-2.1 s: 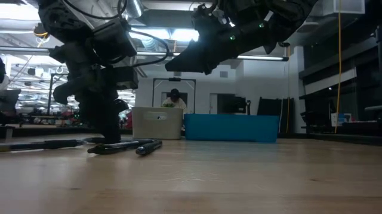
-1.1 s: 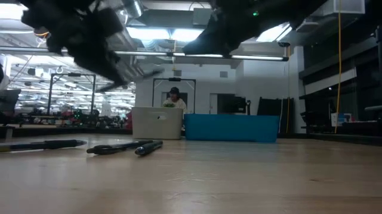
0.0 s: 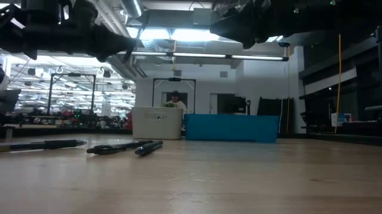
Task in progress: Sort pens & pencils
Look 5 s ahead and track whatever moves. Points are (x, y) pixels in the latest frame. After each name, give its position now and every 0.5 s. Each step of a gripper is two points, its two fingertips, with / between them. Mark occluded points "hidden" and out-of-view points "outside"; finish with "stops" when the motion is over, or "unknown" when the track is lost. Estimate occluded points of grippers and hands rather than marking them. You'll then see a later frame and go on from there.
black pen: (136, 39) (153, 59) (162, 71) (160, 86) (157, 100) (154, 114) (155, 128) hidden hidden hidden hidden
robot's left gripper: (135, 44)/(135, 44) (151, 62)/(152, 62) (161, 73)/(161, 73) (159, 87)/(159, 87) (154, 99)/(155, 99) (154, 115)/(155, 115) (156, 113)/(157, 112) (159, 111)/(161, 110) (167, 82)/(167, 82) (151, 53)/(151, 53) (114, 52)/(114, 52)
robot's right gripper: (210, 30)/(210, 30) (210, 31)/(210, 31) (211, 39)/(211, 39) (212, 47)/(212, 47) (213, 47)/(213, 48) (213, 46)/(213, 47) (213, 46)/(213, 47) (214, 45)/(214, 46) (216, 50)/(215, 51) (221, 40)/(221, 41) (231, 28)/(230, 29)

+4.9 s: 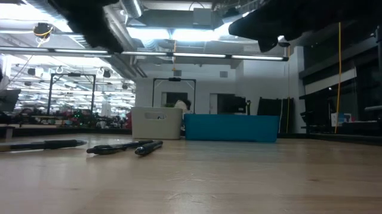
black pen: (31, 146) (31, 146) (31, 146) (31, 146) (31, 146) (29, 147) (29, 147) (28, 147) (50, 135) (78, 119) (105, 102)
robot's left gripper: (121, 52)/(121, 52) (64, 59)/(63, 59) (53, 79)/(51, 76) (28, 117)/(24, 113) (19, 135)/(14, 132) (5, 154)/outside outside outside (22, 132)/(21, 132) (70, 116)/(69, 116) (100, 106)/(100, 106)
robot's right gripper: (230, 30)/(229, 31) (232, 22)/(231, 24) stops

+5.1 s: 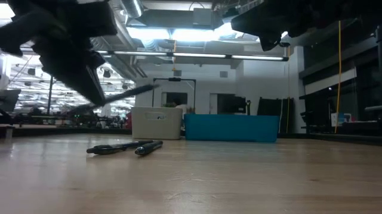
black pen: (111, 99) (129, 82) (147, 65) (161, 52) (159, 59) (157, 66) (158, 75) (161, 81) hidden hidden hidden
robot's left gripper: (103, 102)/(102, 102) (128, 56)/(128, 56) (154, 56)/(154, 56) (158, 57)/(158, 57) (157, 67)/(158, 67) (154, 73)/(155, 73) (153, 79)/(153, 78) (156, 93)/(156, 93) (150, 112)/(151, 112) (148, 119)/(149, 119) (151, 106)/(152, 106)
robot's right gripper: (233, 24)/(232, 26) (233, 26)/(233, 28) (233, 26)/(233, 28) (234, 28)/(233, 29) (234, 28)/(233, 30) (234, 29)/(233, 30) (234, 29)/(233, 30) (234, 29)/(233, 30) (237, 40)/(236, 41) stops

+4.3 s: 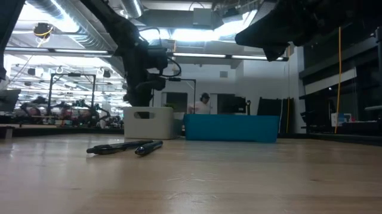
black pen: (121, 147) (121, 147) (121, 147) (121, 147) (121, 147) (121, 147) (121, 147) (121, 147) (124, 147) (131, 148) (138, 148)
robot's left gripper: (145, 120)/(145, 120) (151, 115)/(152, 114) (143, 98)/(144, 97) (135, 65)/(134, 62) (111, 79)/(107, 75) (135, 78)/(134, 74) (132, 89)/(131, 84) (134, 114)/(134, 110) (129, 128)/(129, 125) (136, 145)/(136, 143) (150, 131)/(152, 128)
robot's right gripper: (237, 40)/(236, 41) (237, 40)/(236, 42) (237, 41)/(237, 43) (240, 48)/(239, 49) (239, 44)/(238, 45) (241, 43)/(241, 44) (246, 42)/(245, 44) (246, 44)/(245, 46) (246, 49)/(245, 50) stops

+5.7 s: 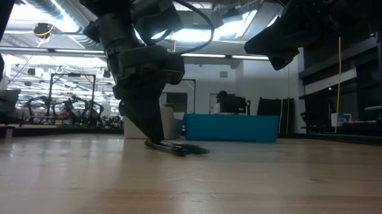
black pen: (165, 149) (171, 147) (173, 147) (173, 147) (173, 147) (172, 147) (171, 146) (166, 136) (159, 105) (159, 84) (167, 87)
robot's left gripper: (149, 150)/(151, 149) (141, 154)/(139, 154) (138, 133)/(133, 134) (165, 123)/(159, 125) (168, 125)/(162, 127) (164, 147)/(158, 150) (162, 152)/(156, 154) (158, 151)/(157, 152) (160, 97)/(159, 96) (154, 83)/(152, 83) (166, 85)/(165, 84)
robot's right gripper: (247, 49)/(246, 50) (247, 49)/(246, 50) (247, 49)/(246, 51) (248, 51)/(247, 53) (248, 51)/(247, 53) (248, 53)/(248, 54) (259, 46)/(257, 48) (259, 46)/(258, 48) (259, 46)/(258, 48) (260, 46)/(259, 47) (270, 52)/(268, 54)

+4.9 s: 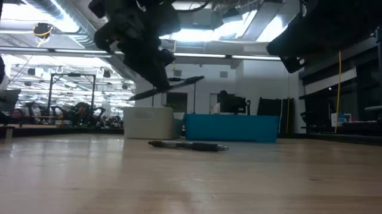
black pen: (167, 89) (168, 80) (168, 76) (162, 77) (155, 79) (156, 86) (157, 95) (157, 108) hidden hidden hidden
robot's left gripper: (164, 89)/(164, 89) (168, 79)/(168, 79) (170, 76)/(169, 75) (162, 69)/(162, 69) (155, 76)/(156, 76) (159, 91)/(159, 90) (153, 91)/(154, 91) (158, 107)/(158, 107) (156, 119)/(157, 119) (159, 115)/(161, 115) (170, 73)/(170, 70)
robot's right gripper: (270, 48)/(268, 50) (265, 55)/(263, 56) (259, 55)/(258, 56) (259, 55)/(258, 57) (253, 57)/(252, 58) (251, 54)/(250, 55) (251, 53)/(251, 54) stops

